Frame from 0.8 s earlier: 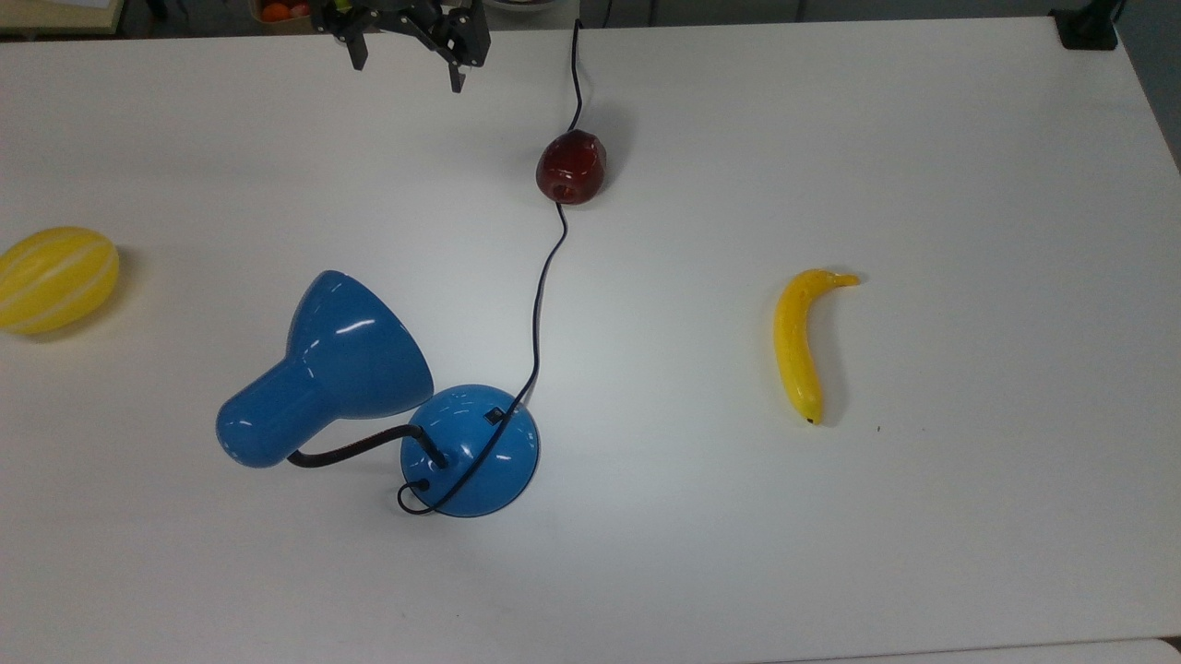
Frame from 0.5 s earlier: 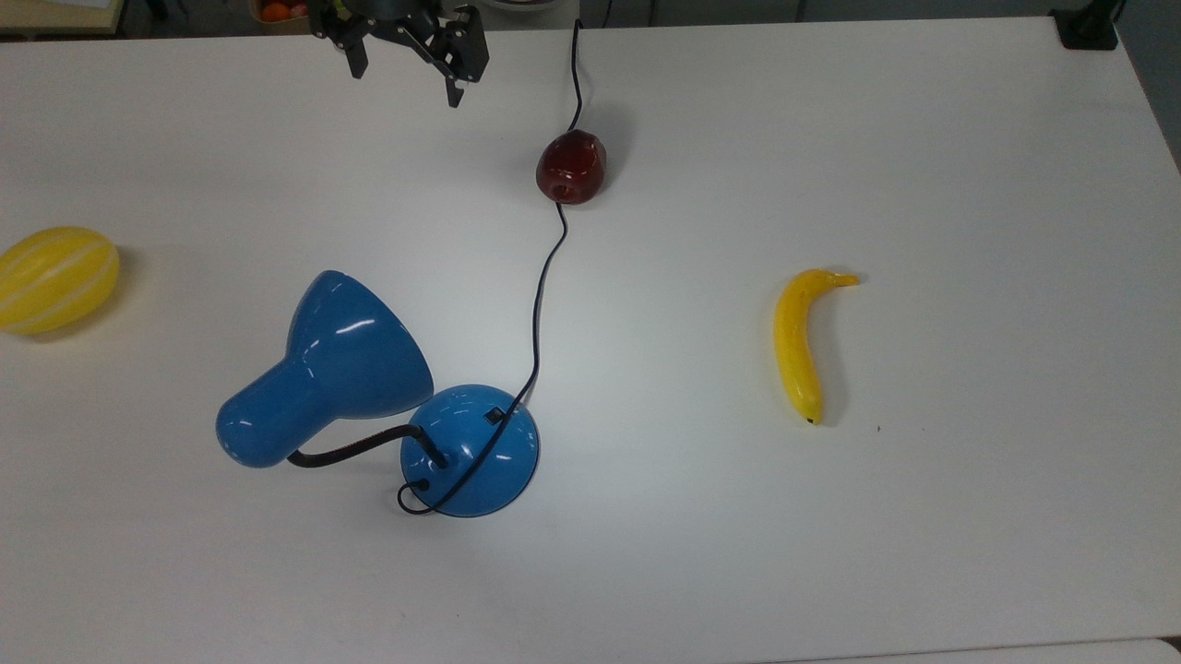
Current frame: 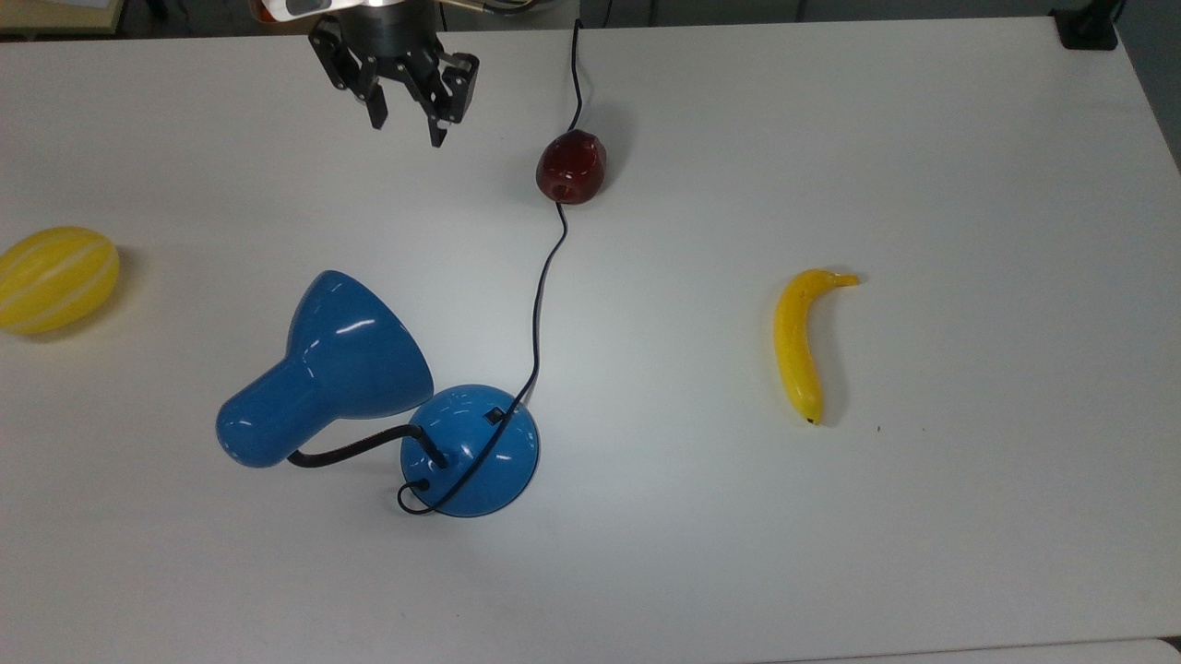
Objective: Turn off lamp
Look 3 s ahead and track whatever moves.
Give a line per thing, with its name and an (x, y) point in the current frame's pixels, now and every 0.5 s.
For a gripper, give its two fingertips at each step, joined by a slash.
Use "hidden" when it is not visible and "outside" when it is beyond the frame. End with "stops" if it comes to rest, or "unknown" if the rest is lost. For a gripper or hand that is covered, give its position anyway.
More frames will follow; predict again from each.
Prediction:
robot gripper: (376, 127)/(437, 146) (432, 266)/(453, 274) (454, 362)/(461, 368) (472, 397)/(479, 401) (486, 412)/(493, 416) (495, 405)/(503, 408) (482, 328)/(490, 332)

